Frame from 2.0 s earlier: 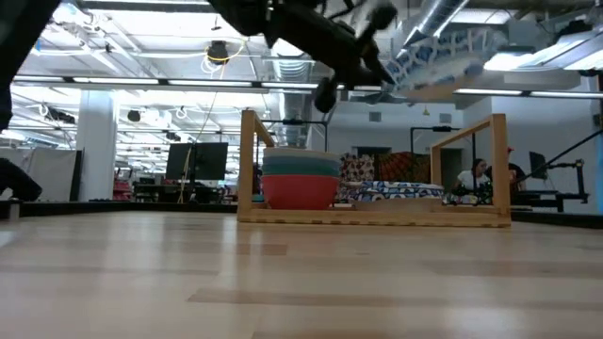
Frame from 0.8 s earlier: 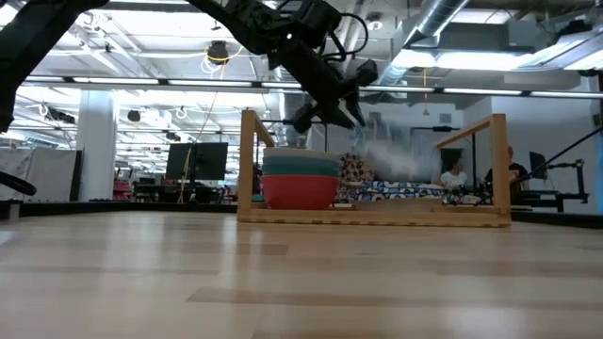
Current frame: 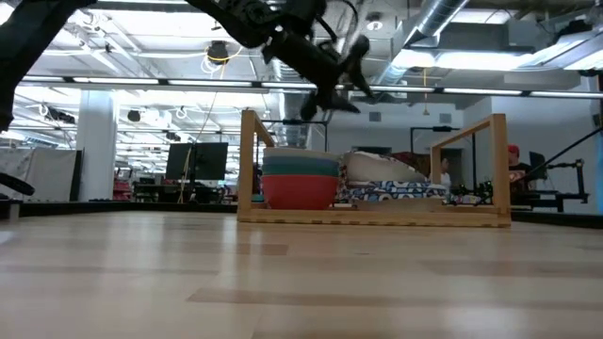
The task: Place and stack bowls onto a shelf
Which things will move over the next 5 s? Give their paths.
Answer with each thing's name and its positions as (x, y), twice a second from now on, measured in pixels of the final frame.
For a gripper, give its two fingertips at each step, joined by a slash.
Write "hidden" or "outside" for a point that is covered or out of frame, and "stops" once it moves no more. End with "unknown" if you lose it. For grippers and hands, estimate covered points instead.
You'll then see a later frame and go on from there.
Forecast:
blue patterned paper bowl: (384, 170) (384, 170) (385, 170) (389, 174) (396, 178) (403, 183) (411, 188) (411, 188) (403, 187) stops
robot's left gripper: (361, 113)/(374, 101) outside outside outside outside outside outside outside outside outside outside
robot's right gripper: outside outside (356, 116)/(356, 116) (356, 155)/(356, 155) (357, 143)/(357, 143) (364, 156)/(364, 156) (365, 148)/(365, 148) (394, 184)/(394, 184) (375, 191)/(375, 191) (364, 113)/(364, 113) (354, 11)/(354, 11)

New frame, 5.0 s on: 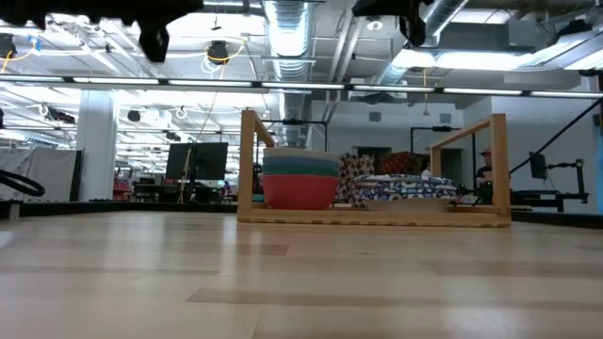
robot's left gripper: outside (168, 34)/(168, 34) (163, 42)/(163, 42) (158, 105)/(158, 105) (157, 104)/(157, 104) (157, 93)/(157, 93) stops
robot's right gripper: (354, 11)/(354, 11) outside outside (467, 20)/(466, 21) (505, 45)/(505, 46) (493, 78)/(492, 79) stops

